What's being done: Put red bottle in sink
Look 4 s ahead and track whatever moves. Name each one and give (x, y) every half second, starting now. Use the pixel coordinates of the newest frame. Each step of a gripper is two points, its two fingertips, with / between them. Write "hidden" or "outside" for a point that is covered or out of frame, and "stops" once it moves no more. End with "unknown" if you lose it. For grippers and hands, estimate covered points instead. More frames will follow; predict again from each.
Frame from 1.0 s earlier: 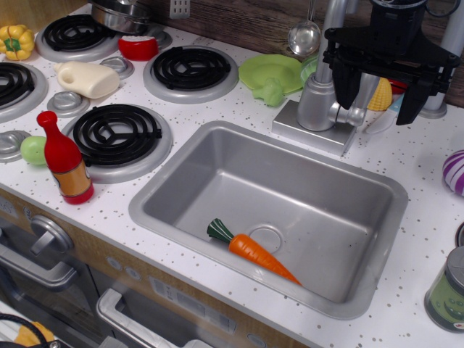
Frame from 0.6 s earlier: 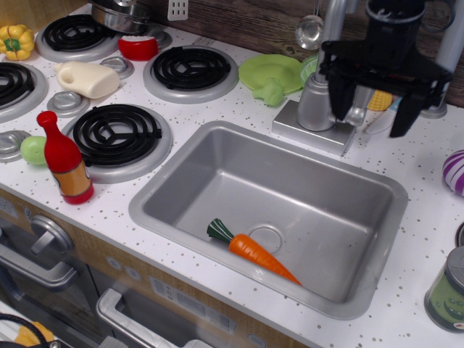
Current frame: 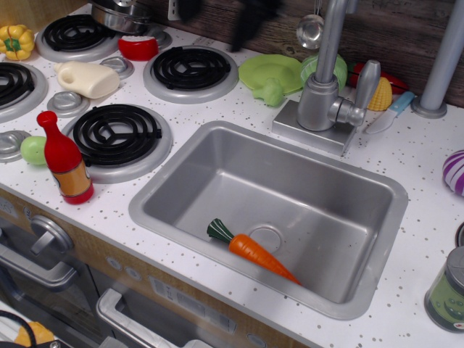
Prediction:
red bottle with orange label: (67, 162) (67, 162) (67, 162) (67, 162) (67, 162) (99, 143) (155, 112) (234, 140) (249, 159)
black gripper: (186, 20)/(236, 49) (48, 53)/(96, 76) (14, 93)/(57, 112) (21, 118)/(55, 134) (28, 144)/(54, 156) (71, 121)/(88, 131) (135, 80)/(152, 91) (218, 120)/(234, 128) (232, 141)/(248, 150)

